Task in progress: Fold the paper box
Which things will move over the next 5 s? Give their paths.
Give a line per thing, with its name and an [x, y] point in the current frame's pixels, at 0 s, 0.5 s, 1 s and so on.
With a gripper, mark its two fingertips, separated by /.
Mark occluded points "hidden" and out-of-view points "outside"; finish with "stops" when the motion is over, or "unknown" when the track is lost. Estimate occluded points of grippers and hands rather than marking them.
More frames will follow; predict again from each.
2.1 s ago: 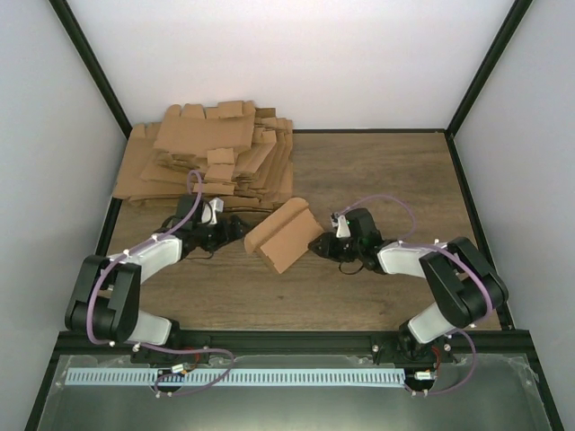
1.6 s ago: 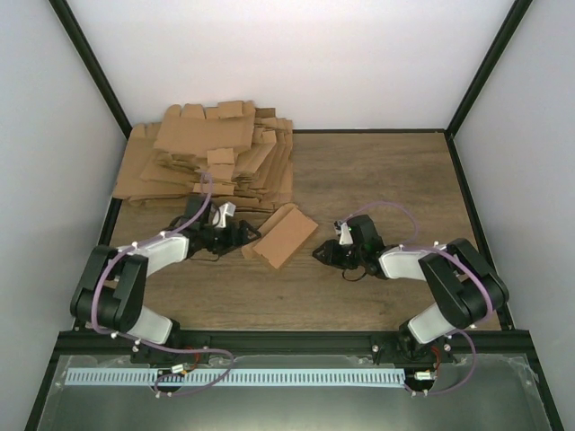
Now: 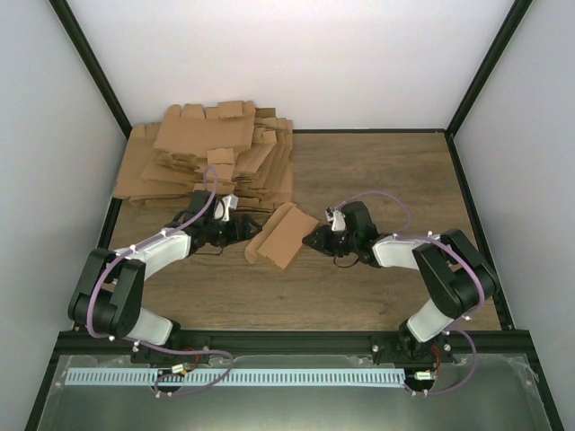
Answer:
brown cardboard box: [282, 237] [280, 236] [285, 242] [285, 242] [283, 242] [277, 239] [271, 236] [277, 230] [284, 224] [295, 230] [295, 230]
robot's left gripper: [244, 233]/[262, 228] [243, 234]/[261, 229] [241, 228]/[260, 223] [242, 236]/[261, 230] [242, 238]/[258, 234] [241, 240]/[255, 237] [238, 237]/[250, 234] [247, 240]/[249, 240] [261, 223]/[262, 224] [272, 233]/[274, 234] [271, 231]/[289, 241]
robot's right gripper: [303, 240]/[307, 242] [302, 239]/[304, 241] [311, 256]/[313, 257] [311, 256]/[313, 257] [308, 244]/[318, 247] [289, 229]/[301, 228] [281, 228]/[294, 226] [281, 228]/[294, 226] [292, 239]/[306, 236] [301, 252]/[315, 249] [304, 258]/[318, 255]

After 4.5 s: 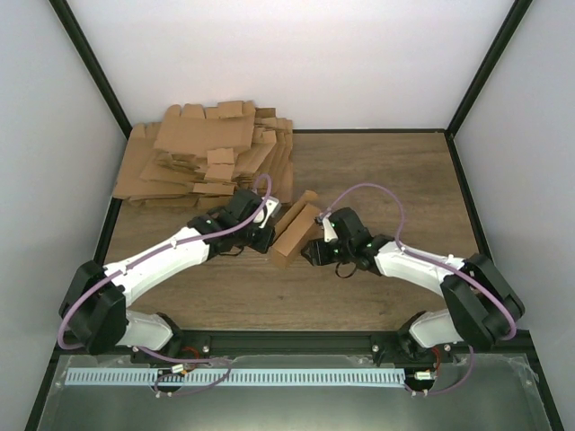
brown cardboard box: [295, 230] [295, 230] [296, 231] [295, 231] [294, 233] [293, 240] [293, 246] stops
robot's left gripper: [272, 233]/[274, 234] [271, 231]/[289, 241] [275, 230]/[298, 242] [273, 224]/[302, 237] [281, 230]/[296, 238] [283, 238]/[293, 248] [280, 245]/[290, 255] [281, 247]/[291, 258] [281, 247]/[290, 258] [273, 237]/[292, 257] [259, 214]/[291, 231]
robot's right gripper: [301, 253]/[315, 250] [304, 258]/[318, 255] [304, 256]/[316, 254] [312, 245]/[326, 243] [330, 232]/[345, 233] [328, 229]/[344, 226] [321, 228]/[333, 217] [316, 218]/[324, 209] [318, 223]/[320, 221] [320, 225]/[321, 225] [324, 227]/[324, 226]

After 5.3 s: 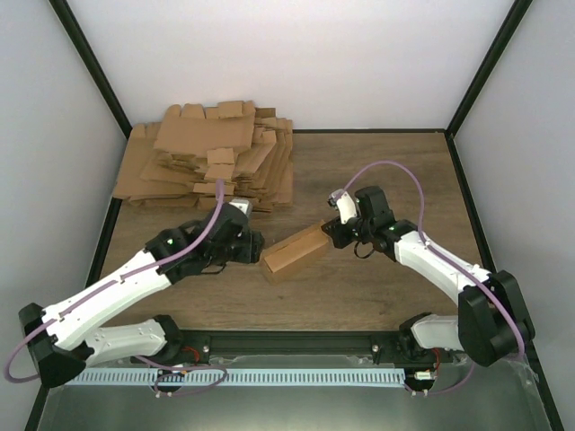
brown cardboard box: [296, 251] [297, 252] [297, 253] [298, 254] [299, 254] [302, 256] [306, 257] [308, 257] [307, 257] [302, 257] [301, 258]
robot's left gripper: [242, 238]/[264, 241] [254, 262]/[268, 262] [265, 260]/[265, 260] [264, 258]/[264, 258] [266, 259]/[266, 259] [272, 264]/[272, 263] [271, 258]/[271, 258] [276, 257]/[276, 256] [277, 256]/[277, 256] [271, 248]/[271, 248] [267, 244]/[268, 244]
robot's right gripper: [323, 227]/[324, 227] [322, 228]/[322, 228] [321, 228]/[321, 228] [320, 228]/[320, 228] [321, 229]/[321, 229] [325, 232]/[325, 231] [329, 233]/[329, 233] [336, 236]/[336, 236] [337, 237]/[337, 237] [333, 241]/[334, 241] [331, 245]/[332, 245]

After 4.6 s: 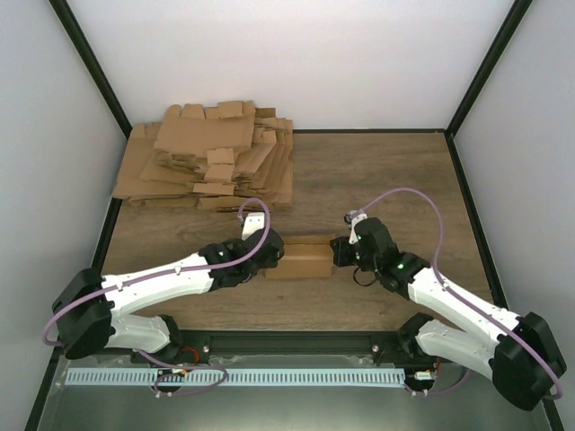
robot's left gripper: [268, 244]/[268, 244] [268, 245]/[269, 245] [269, 250]/[270, 250] [268, 252]/[268, 252] [267, 257]/[267, 257] [263, 235]/[264, 235] [261, 243]/[262, 243] [255, 234]/[284, 237] [260, 221]/[292, 227] [270, 233]/[293, 243] [286, 254]/[292, 257]

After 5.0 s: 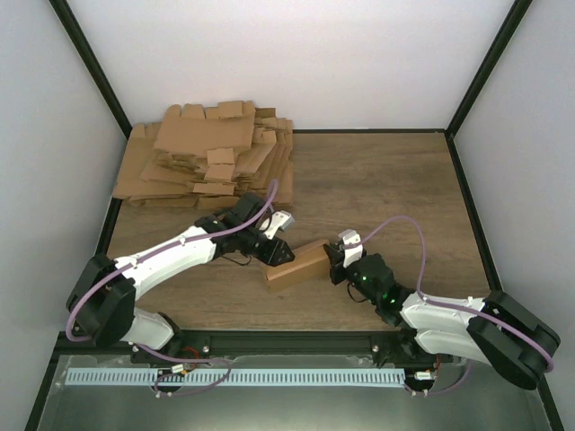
brown cardboard box: [298, 265] [302, 266] [305, 267] [306, 267] stops
robot's left gripper: [288, 255]/[293, 258] [296, 261]/[301, 264] [299, 260]/[305, 264] [301, 261]/[307, 265] [302, 261]/[307, 265] [303, 262]/[308, 267] [303, 262]/[310, 267] [303, 262]/[310, 268] [296, 257]/[296, 257] [290, 278]/[290, 278] [295, 271]/[295, 271]
robot's right gripper: [324, 246]/[326, 245] [324, 250]/[333, 246] [323, 253]/[345, 248] [318, 225]/[347, 222] [330, 231]/[334, 231] [336, 240]/[336, 240] [330, 246]/[330, 246] [326, 242]/[326, 242] stops

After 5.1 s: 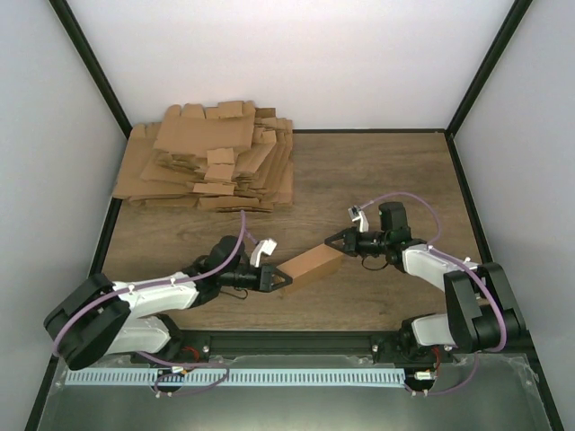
brown cardboard box: [310, 268] [310, 268] [310, 266] [311, 265] [311, 264] [311, 264] [311, 258] [314, 234] [309, 211] [308, 211] [308, 218]
robot's left gripper: [292, 280]/[292, 280] [295, 269]/[295, 269] [299, 262]/[302, 263] [278, 253]/[303, 267] [284, 246]/[307, 268] [290, 245]/[309, 268] [292, 256]/[303, 273] [293, 234]/[302, 248] [280, 215]/[291, 231] [276, 216]/[286, 233] [278, 219]/[286, 238]
robot's right gripper: [327, 242]/[327, 242] [327, 242]/[327, 242] [328, 241]/[328, 241] [332, 242]/[333, 242] [336, 232]/[340, 233] [344, 223]/[350, 224] [346, 224]/[352, 225] [356, 200]/[375, 209] [349, 191]/[360, 217] [344, 191]/[344, 228] [338, 196]/[340, 232]

